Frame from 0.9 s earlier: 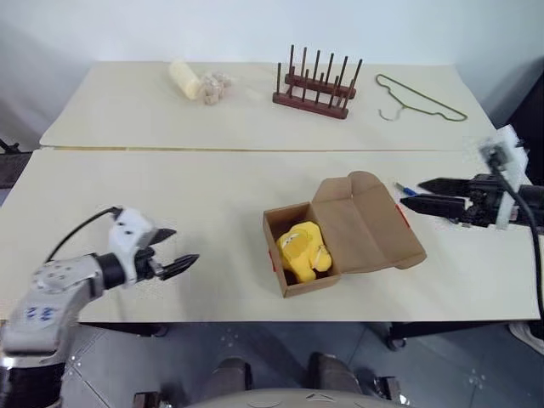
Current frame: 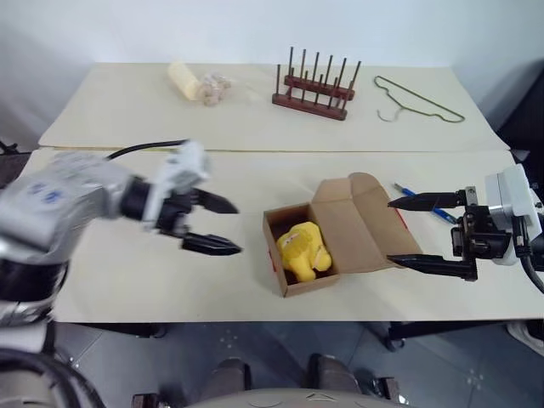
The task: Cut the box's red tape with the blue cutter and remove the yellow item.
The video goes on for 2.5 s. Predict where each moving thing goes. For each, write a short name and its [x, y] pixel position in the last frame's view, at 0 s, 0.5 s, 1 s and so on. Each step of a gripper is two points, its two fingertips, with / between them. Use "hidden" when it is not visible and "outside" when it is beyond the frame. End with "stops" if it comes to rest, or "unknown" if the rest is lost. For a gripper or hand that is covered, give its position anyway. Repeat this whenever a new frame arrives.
yellow plush toy: [303, 251] [304, 242] [313, 230] [300, 150] [169, 202] [130, 225]
cardboard box with red tape: [340, 235] [339, 230] [345, 225] [332, 224] [332, 225] [328, 225]
left gripper: [239, 212]/[243, 250] [282, 210]/[286, 239] [306, 207]/[309, 224] [286, 140]/[290, 147] [155, 199]/[161, 203] [91, 220]/[121, 237]
right gripper: [387, 204]/[386, 257] [384, 205]/[379, 257] [378, 207]/[370, 258] [372, 196]/[357, 244] [331, 191]/[320, 241] [336, 180]/[327, 230]

